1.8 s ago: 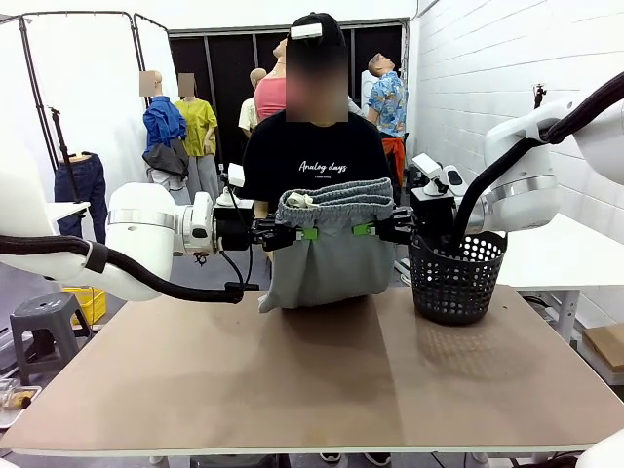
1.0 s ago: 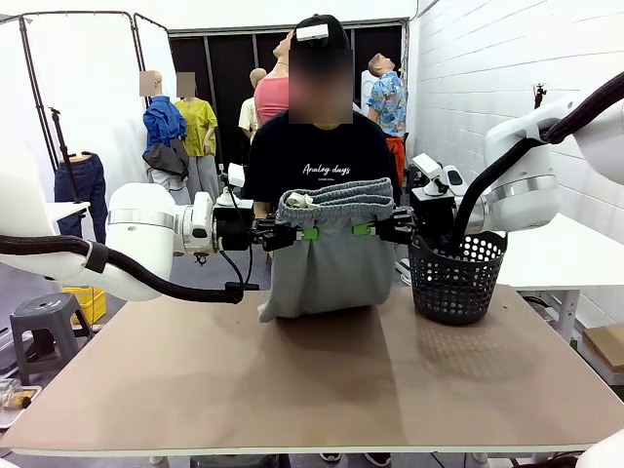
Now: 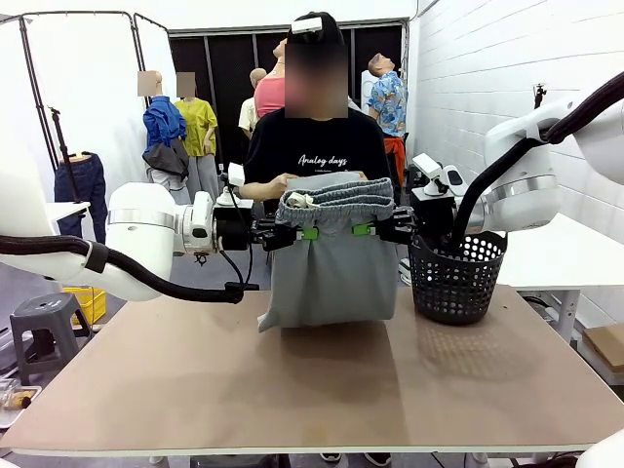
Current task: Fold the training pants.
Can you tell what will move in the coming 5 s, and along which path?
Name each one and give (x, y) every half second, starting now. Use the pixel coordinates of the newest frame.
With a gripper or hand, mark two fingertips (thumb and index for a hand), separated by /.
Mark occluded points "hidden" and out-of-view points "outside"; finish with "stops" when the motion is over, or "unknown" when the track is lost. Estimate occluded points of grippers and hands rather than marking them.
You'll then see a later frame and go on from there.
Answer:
gray training pants: (331, 252) (331, 261) (331, 265) (331, 263) (331, 262) (331, 258) (331, 254) (332, 256) (332, 263) (332, 270) (332, 272)
hand on the left: (297, 176)/(301, 184) (300, 183)/(301, 193) (301, 187)/(302, 197) (301, 187)/(305, 196) (301, 188)/(308, 196) (306, 177)/(311, 175) (305, 168)/(312, 162) (289, 169)/(298, 171) (278, 172)/(285, 180) (280, 181)/(286, 188) (293, 171)/(290, 174)
hand on the right: (359, 173)/(354, 182) (352, 182)/(348, 191) (351, 186)/(346, 195) (354, 188)/(348, 196) (358, 189)/(350, 197) (363, 181)/(357, 179) (374, 174)/(366, 168) (378, 171)/(368, 173) (373, 173)/(365, 179) (367, 183)/(359, 186) (361, 193)/(353, 211)

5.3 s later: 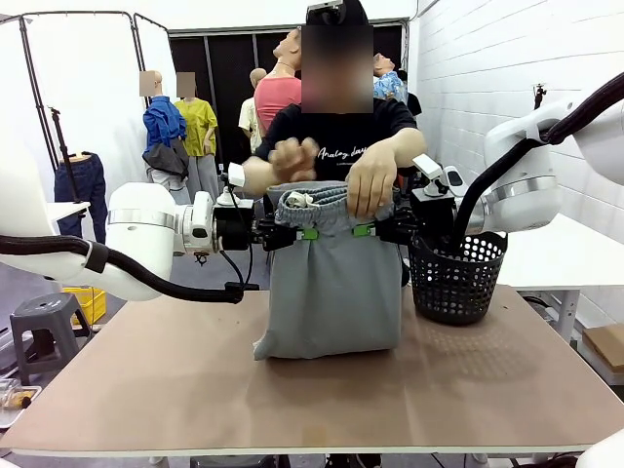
hand on the left: (313, 151)/(296, 146) (321, 169)/(349, 203) (329, 185)/(350, 204) (334, 194)/(351, 205) stops
hand on the right: (359, 193)/(352, 213) (360, 189)/(348, 204) (366, 160)/(355, 162) (380, 172)/(371, 172) (399, 239)/(396, 251) (393, 260)/(393, 273) (396, 261)/(398, 273) (393, 261)/(395, 274) (390, 262)/(391, 275) stops
robot's left gripper: (318, 232)/(318, 231) (318, 232)/(318, 231) (319, 232)/(318, 232) (319, 232)/(319, 232) (318, 232)/(318, 231) (318, 232)/(318, 231) (318, 232)/(318, 231) (318, 232)/(318, 232) (318, 235)/(318, 232) (316, 240)/(315, 228) (312, 243)/(310, 225)
robot's right gripper: (352, 229)/(353, 230) (353, 229)/(353, 230) (353, 229)/(353, 230) (353, 229)/(353, 230) (353, 229)/(353, 230) (353, 229)/(353, 230) (353, 229)/(353, 230) (353, 229)/(353, 230) (352, 229)/(354, 233) (352, 224)/(359, 238) (355, 220)/(365, 239)

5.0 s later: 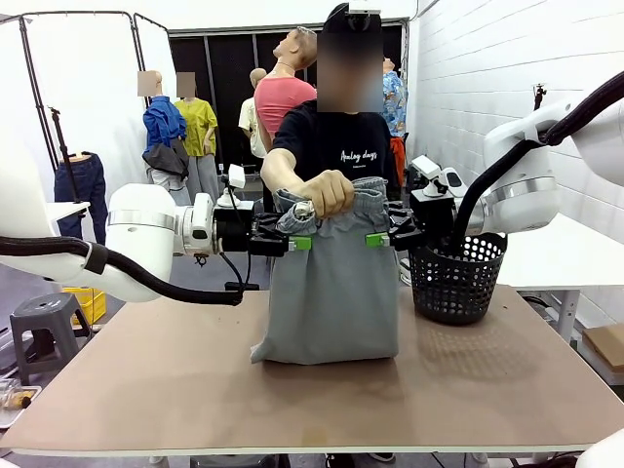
hand on the right: (389, 263)/(390, 277) (393, 265)/(396, 278) (396, 267)/(400, 281) (398, 268)/(401, 282) (399, 269)/(402, 284) (400, 270)/(403, 285) (401, 271)/(404, 285) (399, 271)/(402, 286) stops
robot's left gripper: (312, 243)/(310, 225) (308, 246)/(305, 227) (299, 248)/(292, 229) (290, 238)/(276, 220) (293, 242)/(281, 223) (293, 253)/(286, 232) (299, 252)/(291, 232) (313, 251)/(305, 231) (319, 255)/(312, 236) (317, 247)/(312, 236) (314, 242)/(313, 240)
robot's right gripper: (355, 220)/(365, 239) (357, 220)/(366, 239) (368, 220)/(373, 239) (377, 213)/(375, 232) (373, 215)/(372, 234) (369, 232)/(375, 248) (361, 236)/(369, 253) (349, 240)/(358, 258) (344, 235)/(352, 252) (345, 239)/(349, 246) (346, 242)/(346, 244)

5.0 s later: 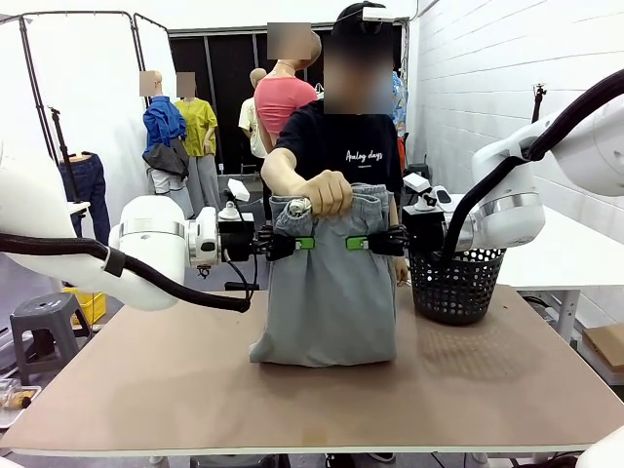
hand on the left: (332, 197)/(348, 209) (332, 198)/(347, 209) (336, 197)/(353, 207) (341, 195)/(361, 201) (347, 195)/(369, 199) (357, 224)/(372, 236) (364, 240)/(377, 253) (339, 253)/(347, 267) (318, 262)/(322, 275) (343, 253)/(354, 265) (396, 252)/(410, 266)
hand on the right: (396, 272)/(399, 286) (397, 272)/(400, 286) (397, 272)/(400, 286) (398, 272)/(401, 286) (399, 272)/(402, 286) (398, 273)/(401, 287) (395, 275)/(396, 288) (395, 274)/(397, 288) (402, 267)/(406, 280) (429, 235)/(437, 245) (454, 219)/(462, 230)

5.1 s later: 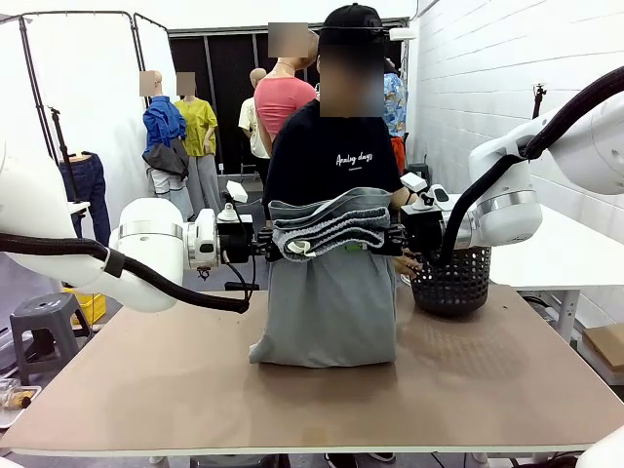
gray training pants: (330, 281) (330, 281) (329, 281) (329, 282) (326, 273) (323, 247) (321, 220) (319, 224) (319, 250) (324, 282) (322, 298)
black plastic basket: (449, 268) (434, 241) (455, 229) (475, 217) (489, 210) stops
hand on the left: (409, 253)/(422, 266) (405, 228)/(418, 240) (430, 219)/(442, 230) (455, 209)/(466, 220) (456, 211)/(468, 224) (460, 235)/(464, 249) (437, 267)/(434, 278) (441, 266)/(437, 279) (434, 275)/(429, 286) (429, 282)/(424, 294) (425, 287)/(420, 299)
hand on the right: (459, 216)/(466, 228) (440, 202)/(451, 211) (451, 194)/(461, 201) (462, 186)/(471, 191) (471, 182)/(480, 190) (444, 196)/(443, 207) outside outside outside outside outside
robot's left gripper: (313, 242)/(313, 241) (313, 242)/(313, 241) (313, 242)/(313, 241) (313, 243)/(312, 242) (311, 228)/(310, 227) (311, 184)/(311, 183) (316, 157)/(315, 156) (315, 173)/(315, 171) (314, 207)/(313, 206) (306, 264)/(306, 264) (299, 291)/(299, 292)
robot's right gripper: (345, 243)/(345, 244) (345, 243)/(345, 244) (345, 243)/(345, 244) (345, 243)/(346, 245) (339, 224)/(340, 225) (330, 179)/(330, 180) (326, 151)/(326, 152) (328, 172)/(328, 174) (333, 215)/(333, 216) (344, 265)/(344, 265) (344, 287)/(344, 286)

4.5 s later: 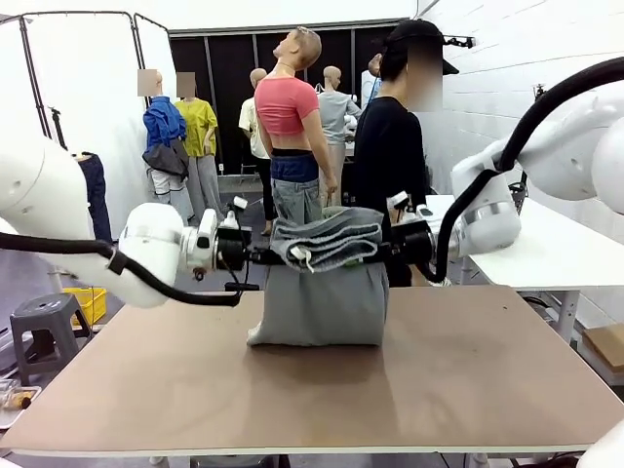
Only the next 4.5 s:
gray training pants: (324, 282) (322, 298) (321, 309) (320, 312) (320, 315) (320, 323) (319, 330) stops
hand on the left: (429, 282)/(424, 294) (425, 287)/(420, 299) (425, 290)/(421, 301) (430, 290)/(426, 302) (436, 289)/(432, 302) (441, 287)/(437, 300) stops
robot's left gripper: (306, 264)/(306, 264) (299, 291)/(299, 292) (299, 288)/(298, 289) (301, 290)/(300, 290) (303, 286)/(302, 287) (300, 301)/(299, 303) (302, 310)/(301, 311) (302, 312)/(301, 314) (302, 309)/(301, 310) (302, 315)/(301, 316)
robot's right gripper: (344, 265)/(344, 265) (344, 287)/(344, 286) (341, 284)/(341, 284) (339, 285)/(339, 285) (336, 279)/(336, 277) (335, 290)/(334, 288) (334, 302)/(333, 300) (334, 304)/(333, 302) (334, 301)/(333, 299) (334, 307)/(333, 305)

